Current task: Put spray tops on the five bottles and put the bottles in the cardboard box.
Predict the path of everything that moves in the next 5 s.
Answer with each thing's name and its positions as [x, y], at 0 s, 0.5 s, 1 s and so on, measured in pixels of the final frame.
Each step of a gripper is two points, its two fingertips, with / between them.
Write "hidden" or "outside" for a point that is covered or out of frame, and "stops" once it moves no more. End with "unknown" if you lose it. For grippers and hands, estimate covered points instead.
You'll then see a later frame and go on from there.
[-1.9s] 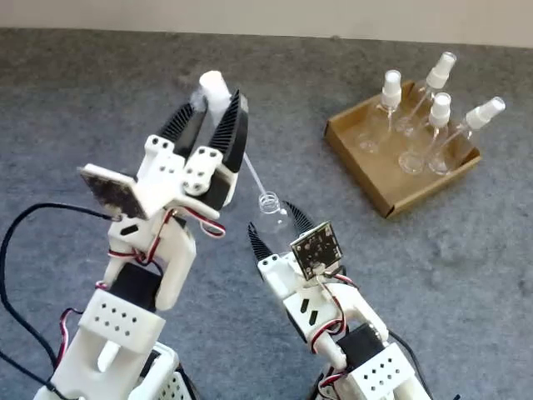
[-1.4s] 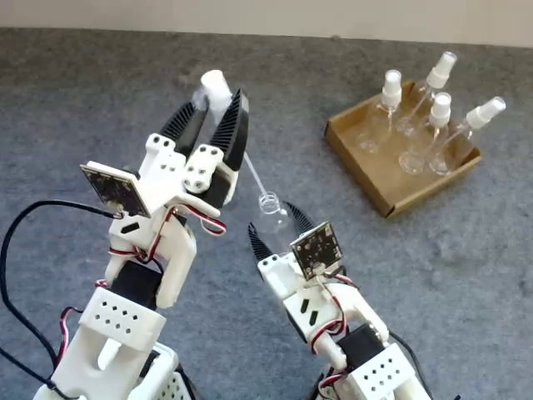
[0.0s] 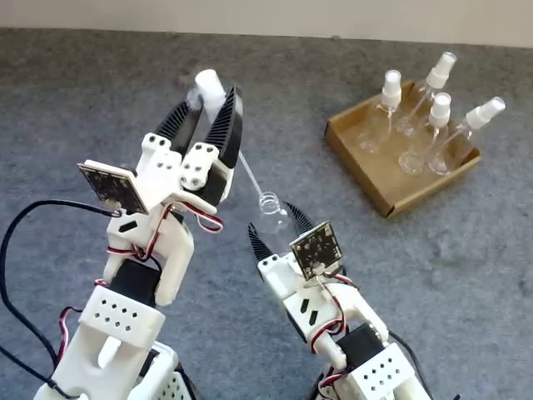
white spray top with dip tube: [225, 116] [241, 135] [259, 166] [269, 187] [267, 193] [266, 199] [268, 200] [268, 200] [269, 200] [273, 198] [287, 193]
clear plastic bottle: [277, 228] [277, 228] [277, 228] [277, 228] [276, 228] [276, 228] [277, 228] [277, 228] [277, 228] [280, 227] [292, 222]
left gripper: [197, 93]/[235, 87] [218, 111]/[254, 106] [241, 145]/[274, 144] [254, 169]/[285, 170] [251, 177]/[284, 178] [249, 188]/[286, 193] [252, 194]/[295, 206] [252, 199]/[297, 212] [251, 202]/[296, 214] [245, 204]/[285, 217] [225, 206]/[256, 217]
right gripper: [250, 223]/[283, 201] [250, 223]/[283, 201] [250, 223]/[283, 201] [250, 223]/[283, 201] [250, 223]/[282, 201] [249, 223]/[282, 201] [250, 223]/[283, 201] [250, 223]/[283, 201] [250, 222]/[283, 201] [254, 220]/[287, 199] [266, 214]/[301, 196]

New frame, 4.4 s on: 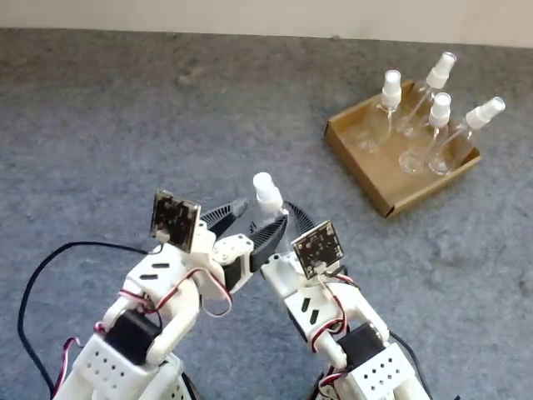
white spray top with dip tube: [271, 199] [284, 194] [295, 189] [291, 191] [290, 191] [281, 191] [283, 188] [285, 200] [296, 214] [332, 199] [341, 197]
clear plastic bottle: [278, 227] [290, 223] [299, 219] [297, 221] [295, 221] [286, 222] [288, 220] [288, 223] [295, 221] [330, 220] [339, 219]
left gripper: [247, 202]/[287, 214] [233, 208]/[268, 221] [210, 207]/[228, 212] [249, 246]/[262, 253] [270, 261]/[284, 278] [277, 258]/[291, 280] [277, 252]/[291, 274] [274, 250]/[288, 269] [262, 235]/[276, 248] [254, 228]/[267, 233] [231, 219]/[245, 222]
right gripper: [252, 222]/[285, 200] [264, 215]/[297, 197] [274, 210]/[310, 194] [272, 212]/[307, 195] [269, 211]/[305, 194] [258, 209]/[294, 190] [257, 203]/[297, 184] [257, 208]/[295, 187] [266, 205]/[304, 187] [306, 195]/[349, 187] [316, 193]/[360, 187]

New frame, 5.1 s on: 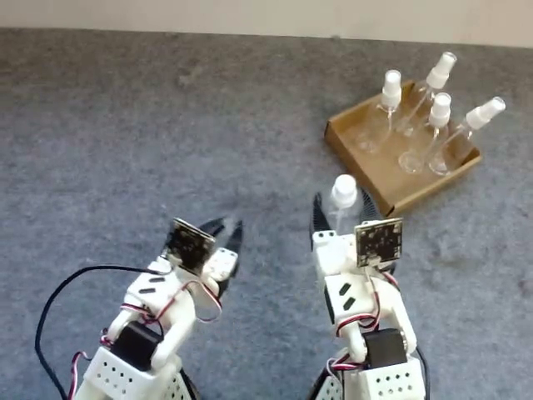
white spray top with dip tube: [343, 197] [375, 182] [407, 168] [415, 157] [423, 146] [431, 134] [436, 127] [432, 131] [426, 137] [421, 142] [416, 148]
clear plastic bottle: [341, 219] [371, 207] [401, 195] [406, 183] [411, 172] [417, 160] [422, 153] [416, 157] [411, 162] [406, 166] [401, 170]
left gripper: [227, 217]/[241, 220] [212, 211]/[226, 212] [197, 205]/[211, 205] stops
right gripper: [318, 193]/[362, 188] [351, 181]/[395, 180] [384, 170]/[427, 172] [391, 160]/[432, 165] [398, 151]/[436, 158] [405, 140]/[442, 148] [409, 132]/[446, 143] [405, 135]/[440, 146] [400, 139]/[434, 150] [396, 144]/[428, 154] [391, 148]/[423, 157]

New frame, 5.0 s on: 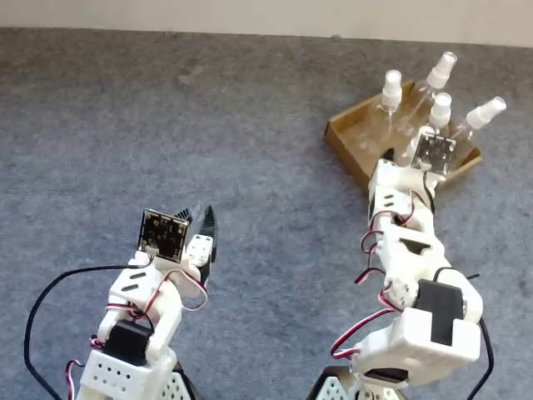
white spray top with dip tube: [416, 148] [417, 148] [416, 149] hidden hidden hidden [416, 150] [415, 144] [387, 131] [288, 134] [244, 143]
clear plastic bottle: [401, 170] [401, 170] [401, 173] [401, 173] [401, 173] [401, 173] [401, 173] [400, 168] [384, 167] [288, 174] [237, 179]
right gripper: [391, 148]/[423, 157] [392, 148]/[424, 157] [392, 155]/[426, 160] [397, 153]/[433, 159] [398, 153]/[434, 159] [396, 155]/[432, 160] [394, 156]/[431, 161] [395, 141]/[434, 146] [395, 129]/[436, 134] [392, 136]/[434, 141] [366, 158]/[409, 157]

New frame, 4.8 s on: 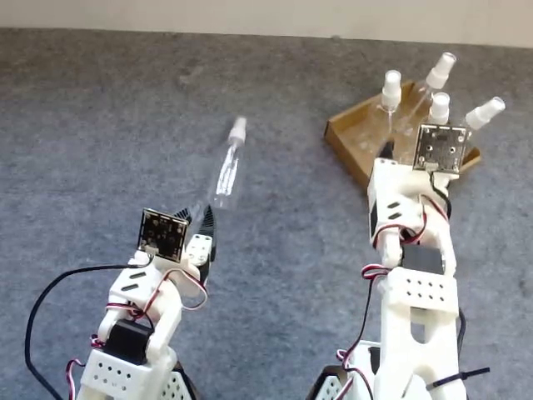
white spray top with dip tube: [235, 142] [259, 146] [266, 146] [266, 146] [266, 146] [266, 146] [266, 146] hidden hidden hidden hidden
clear plastic bottle: [227, 177] [253, 181] [261, 181] [261, 181] [261, 181] [261, 181] [261, 181] [261, 181] hidden hidden hidden
left gripper: [196, 205]/[209, 205] [190, 203]/[204, 202] [182, 202]/[196, 200] [175, 202]/[191, 199] [162, 198]/[176, 196] [169, 198]/[182, 196] stops
right gripper: [390, 141]/[433, 145] [331, 183]/[372, 176] [277, 229]/[297, 219] [278, 231]/[297, 222] [286, 227]/[306, 220] [290, 165]/[315, 158] [258, 154]/[291, 148] [247, 169]/[281, 164] [248, 171]/[282, 166] [258, 164]/[292, 157] [256, 128]/[296, 117]

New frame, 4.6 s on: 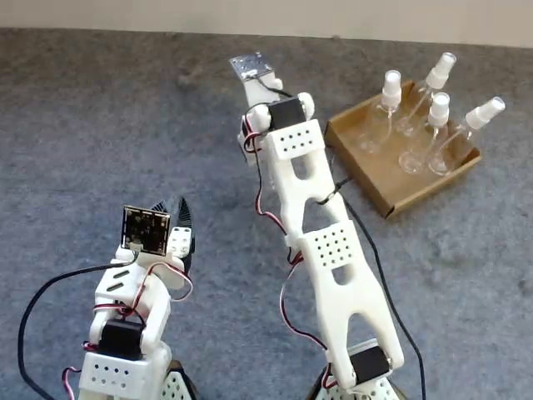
white spray top with dip tube: hidden hidden [270, 7] [297, 8] [342, 10] [382, 79] [440, 133] [474, 136] [473, 158] [459, 181] [401, 151]
clear plastic bottle: hidden hidden [277, 57] [303, 70] [346, 92] [383, 167] [429, 215] [456, 212] [453, 229] [436, 245] [389, 201]
right gripper: [260, 162]/[294, 155] [255, 120]/[297, 107] [251, 77]/[300, 59] [267, 70]/[324, 45] [298, 86]/[364, 54] [333, 158]/[401, 127] [381, 195]/[461, 185] [411, 190]/[488, 194] [413, 207]/[482, 210] [400, 221]/[464, 222] [361, 193]/[411, 187]

